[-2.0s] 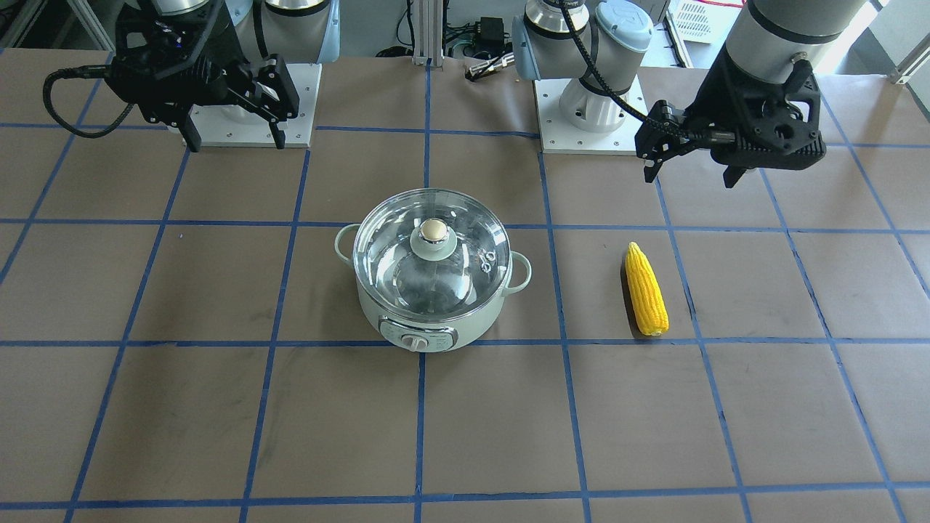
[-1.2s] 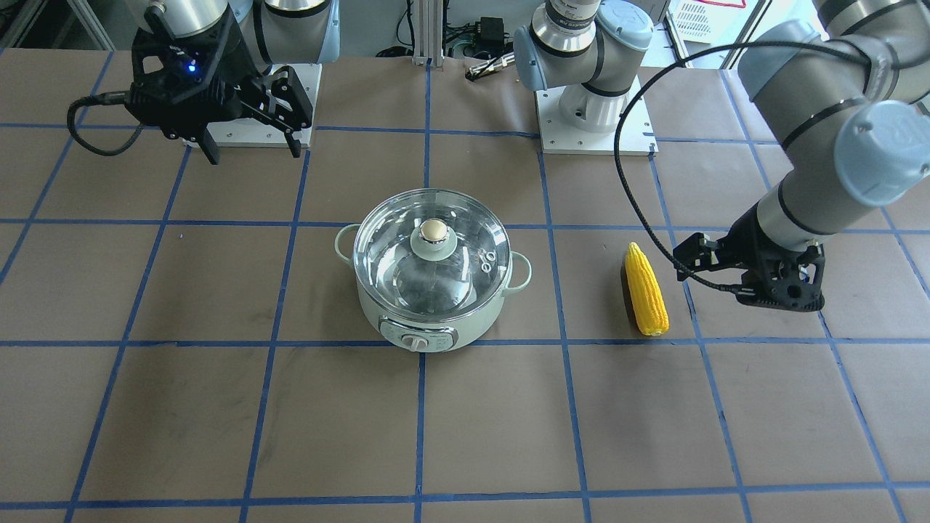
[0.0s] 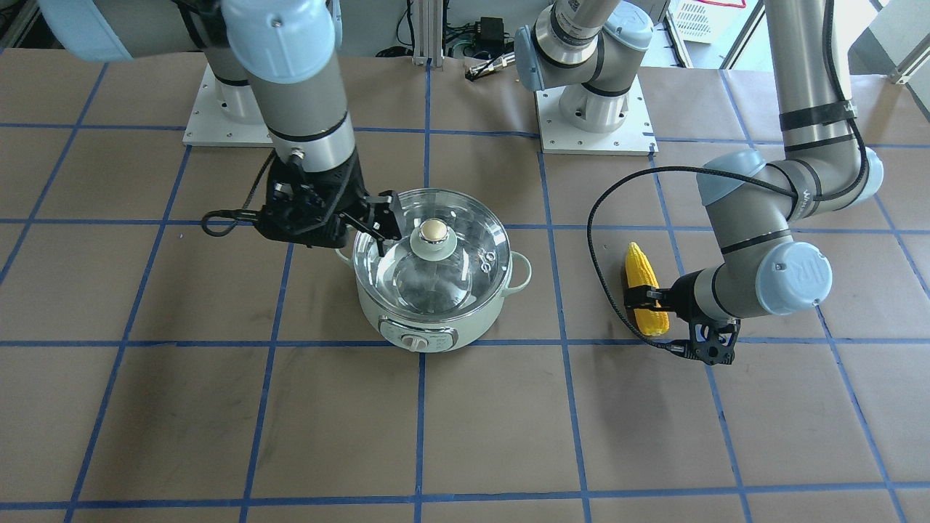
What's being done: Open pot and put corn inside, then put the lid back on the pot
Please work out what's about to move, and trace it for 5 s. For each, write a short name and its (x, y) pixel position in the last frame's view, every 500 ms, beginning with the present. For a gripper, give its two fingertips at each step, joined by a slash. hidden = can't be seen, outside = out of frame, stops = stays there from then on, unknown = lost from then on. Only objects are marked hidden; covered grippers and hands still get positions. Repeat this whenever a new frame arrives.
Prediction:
yellow corn cob: (645, 291) (645, 291) (645, 288) (646, 279) (647, 270) (666, 244) (688, 221) (687, 209) (655, 213) stops
robot's left gripper: (676, 311)/(629, 304) (667, 306)/(622, 299) (662, 304)/(617, 299) (651, 302)/(622, 301) (654, 287)/(632, 289) (679, 247)/(660, 251) (710, 220)/(690, 225) (701, 218)/(679, 223) (666, 224)/(644, 227) stops
robot's right gripper: (373, 252)/(306, 242) (440, 268)/(378, 258) (460, 259)/(402, 247) (470, 246)/(414, 235) (462, 243)/(410, 234) (454, 243)/(414, 236) (448, 244)/(415, 239) (449, 245)/(413, 239) (453, 245)/(409, 238) (449, 246)/(413, 240) (442, 247)/(411, 242)

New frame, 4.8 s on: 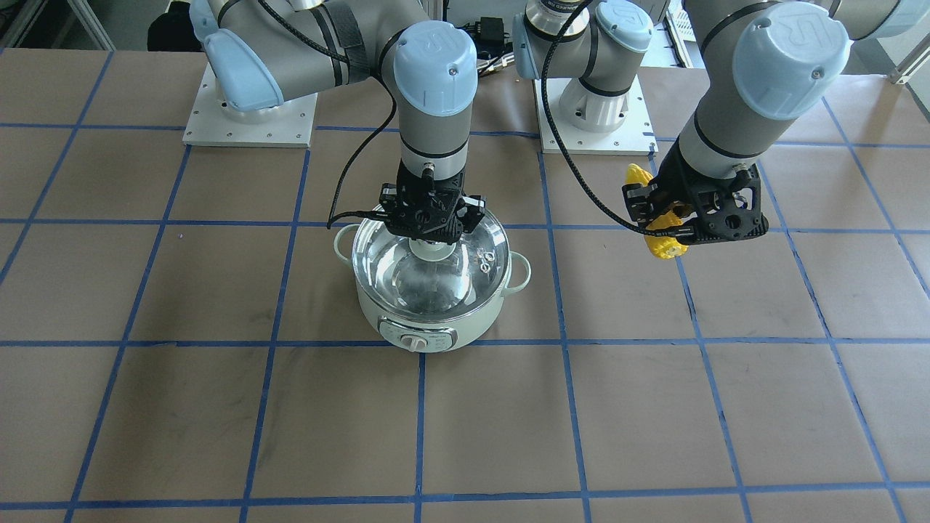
glass pot lid with knob: (432, 253) (409, 249) (351, 216) (284, 175) (255, 155) (255, 148) (254, 142) (256, 141) (258, 144) (316, 186) (396, 244)
yellow corn cob: (654, 212) (652, 213) (586, 211) (502, 209) (459, 222) (444, 246) (429, 271) (419, 278) (412, 276) stops
robot's left gripper: (665, 222)/(642, 225) (663, 223)/(640, 226) (630, 223)/(607, 225) (525, 213)/(502, 214) (453, 221)/(430, 219) (439, 252)/(417, 249) (437, 273)/(415, 270) (458, 274)/(412, 268) (523, 272)/(459, 267) (646, 263)/(573, 262) (713, 223)/(636, 226)
robot's right gripper: (446, 246)/(414, 241) (429, 241)/(397, 236) (354, 195)/(317, 192) (274, 143)/(235, 141) (271, 127)/(232, 126) (271, 120)/(231, 119) (270, 118)/(231, 117) (267, 114)/(228, 113) (269, 117)/(230, 115) (333, 175)/(295, 173) (426, 237)/(392, 233)

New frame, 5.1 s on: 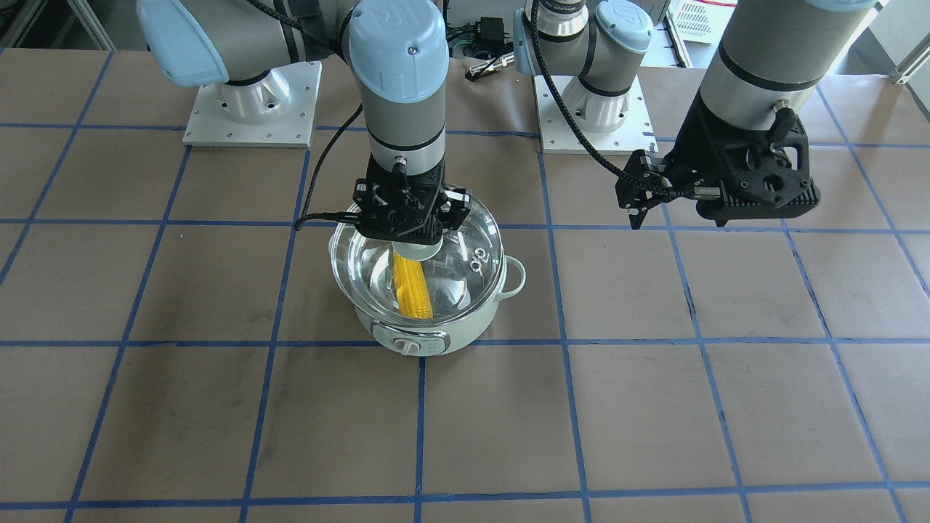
robot's left gripper: (713, 220)/(636, 223) (702, 212)/(627, 214) (695, 209)/(621, 212) (694, 203)/(621, 206) (696, 198)/(622, 200) (693, 204)/(620, 206) stops
robot's right gripper: (432, 241)/(398, 237) (442, 246)/(410, 242) (443, 242)/(412, 238) (445, 246)/(413, 242) (445, 247)/(413, 244) (442, 244)/(410, 240) (442, 245)/(410, 241) (441, 246)/(409, 242) (440, 246)/(407, 242) (453, 244)/(395, 237) (452, 243)/(394, 236)

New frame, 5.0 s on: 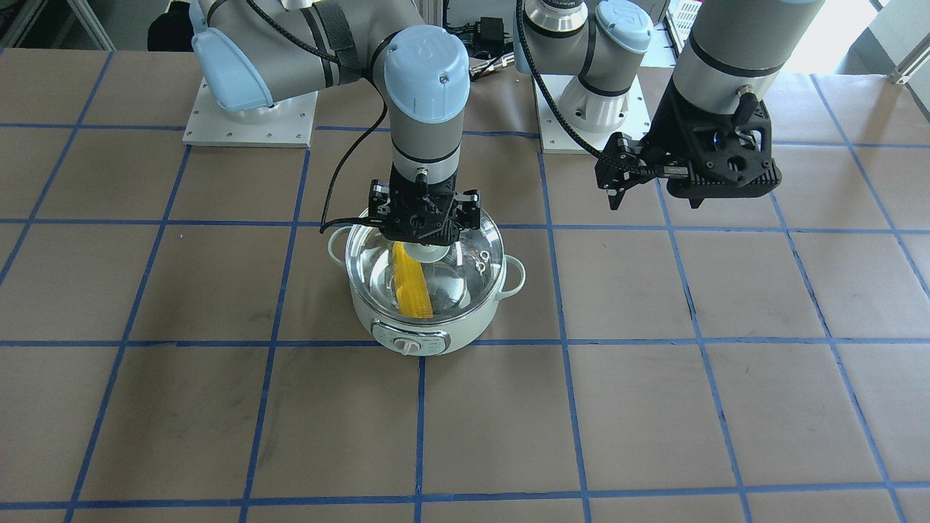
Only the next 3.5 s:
robot's left gripper: (687, 203)/(615, 205) (667, 192)/(595, 190) (668, 183)/(596, 181) (670, 183)/(598, 181) (668, 184)/(598, 182) (676, 183)/(604, 183) stops
robot's right gripper: (452, 243)/(394, 236) (446, 242)/(390, 235) (448, 241)/(392, 234) (413, 207)/(349, 201) (305, 160)/(230, 161) (271, 151)/(192, 152) (264, 148)/(185, 149) (262, 148)/(183, 149)

